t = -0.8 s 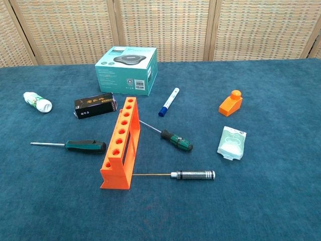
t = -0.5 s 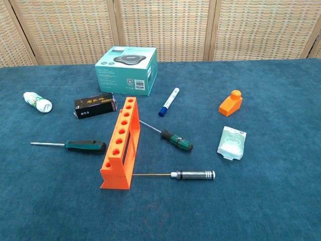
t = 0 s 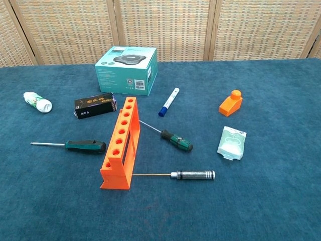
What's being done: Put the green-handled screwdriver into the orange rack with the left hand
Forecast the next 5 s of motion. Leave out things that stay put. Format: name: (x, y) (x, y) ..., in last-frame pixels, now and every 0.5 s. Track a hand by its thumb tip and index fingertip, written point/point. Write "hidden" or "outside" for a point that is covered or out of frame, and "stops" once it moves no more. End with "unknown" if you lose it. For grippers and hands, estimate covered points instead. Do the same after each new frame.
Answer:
large green and black screwdriver: (76, 146) (76, 146) (76, 146) (76, 146) (76, 146) (76, 146) (78, 143) (76, 113) (62, 60) (88, 40) (103, 48)
five-fingered robot hand: outside outside outside (44, 138)/(59, 107) (74, 149)/(84, 126) (85, 156)/(92, 138) (89, 151)/(92, 136) (84, 119)/(83, 100) (70, 61)/(61, 34) (94, 30)/(80, 11) (110, 39)/(98, 21)

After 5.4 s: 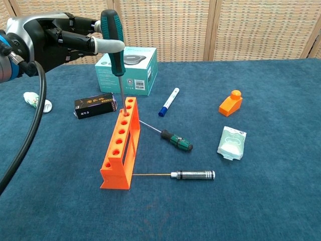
large green and black screwdriver: (116, 54) (117, 72) (118, 92) (119, 102) (118, 104) (117, 103) (116, 102) (116, 102) (117, 102) (121, 103) (126, 103)
five-fingered robot hand: (123, 46)/(111, 29) (123, 64)/(112, 45) (123, 87)/(112, 68) (123, 99)/(112, 80) (121, 92)/(118, 77) (113, 72)/(116, 57) (102, 52)/(109, 34) (97, 55)/(107, 37) (105, 64)/(115, 44) (117, 63)/(127, 43) (120, 56)/(130, 35)

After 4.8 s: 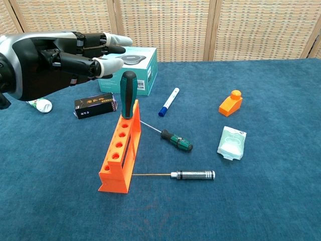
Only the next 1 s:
five-fingered robot hand: (122, 63)/(132, 42) (115, 47)/(126, 25) (48, 78)/(55, 19)

